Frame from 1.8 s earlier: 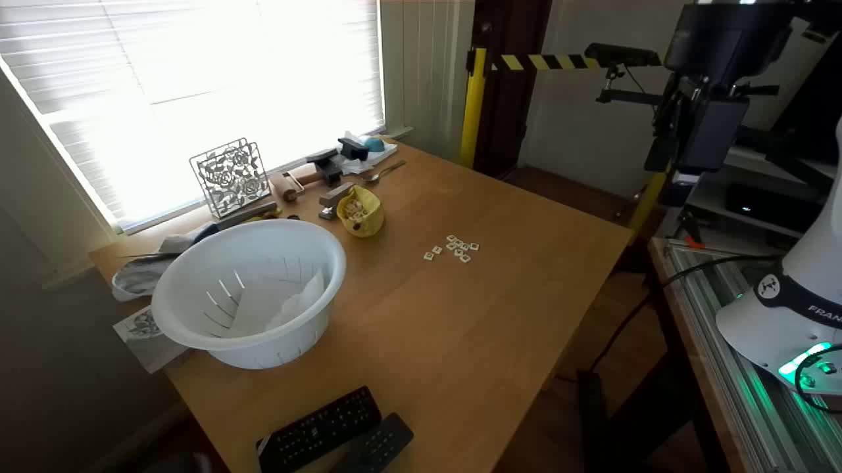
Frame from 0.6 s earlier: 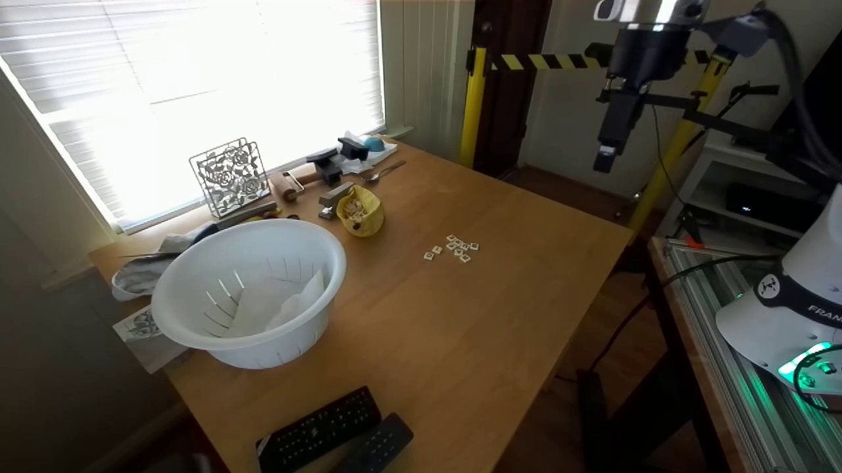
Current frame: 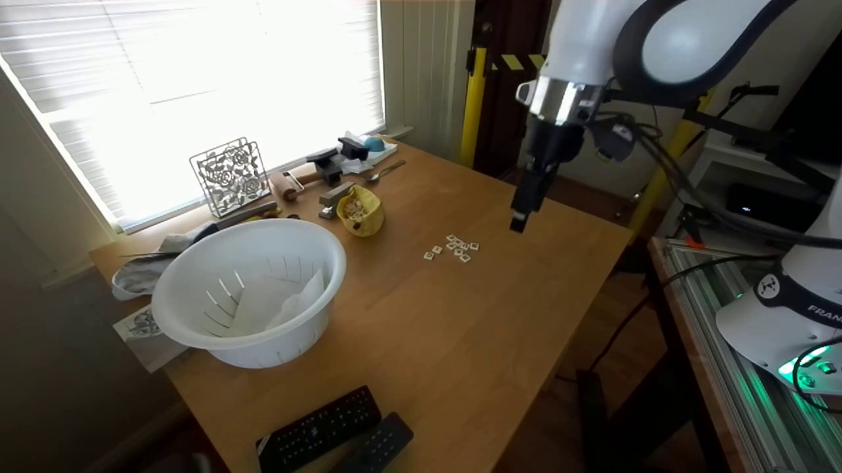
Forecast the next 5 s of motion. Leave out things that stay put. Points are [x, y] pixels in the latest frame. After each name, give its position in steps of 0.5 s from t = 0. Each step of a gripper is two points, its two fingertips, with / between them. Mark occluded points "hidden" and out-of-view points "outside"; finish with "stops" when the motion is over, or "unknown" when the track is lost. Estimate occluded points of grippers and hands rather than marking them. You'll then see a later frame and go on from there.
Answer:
gripper: [531, 210]/[515, 229] [511, 232]/[494, 255] [488, 222]/[469, 243] [472, 223]/[454, 245] [467, 229]/[454, 245] [458, 241]/[455, 245] [457, 242]/[457, 242] [456, 245]/[456, 245] [453, 246]/[452, 246] stops

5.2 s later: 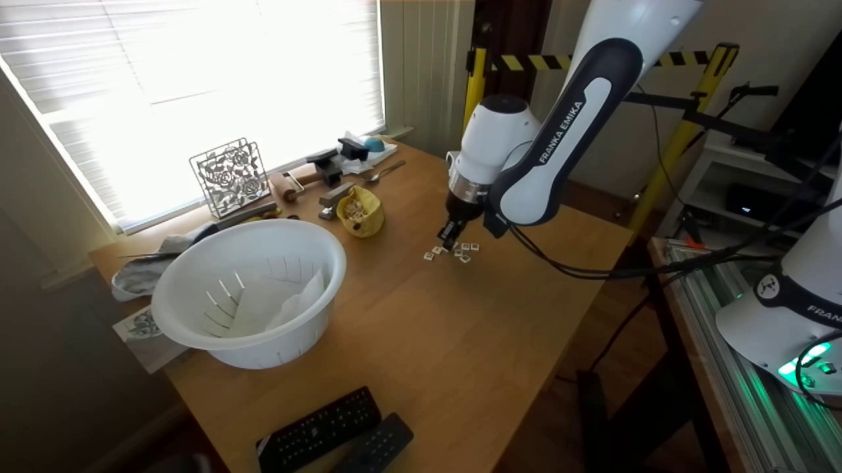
white letter tile: [445, 248] [444, 249] [447, 255] [448, 263] [451, 265] stops
gripper: [447, 248]/[447, 248] [447, 248]/[446, 248] [449, 254]/[449, 254] [448, 264]/[448, 264] [451, 265]/[451, 265] [455, 264]/[454, 264] [451, 253]/[450, 253] [450, 244]/[450, 245] [450, 243]/[450, 244] [461, 245]/[461, 245] [462, 248]/[462, 249]

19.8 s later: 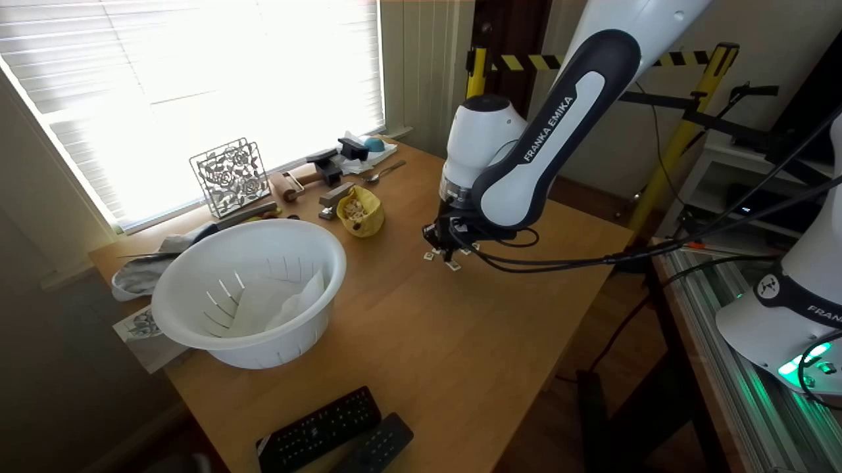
gripper: [446, 259]/[446, 259] [446, 259]/[446, 259] [442, 254]/[442, 254] [444, 250]/[444, 250] [454, 241]/[454, 241] [464, 239]/[464, 239] [468, 242]/[467, 242] [465, 249]/[465, 249] [463, 250]/[463, 250] [460, 249]/[459, 249] [454, 249]/[454, 249]

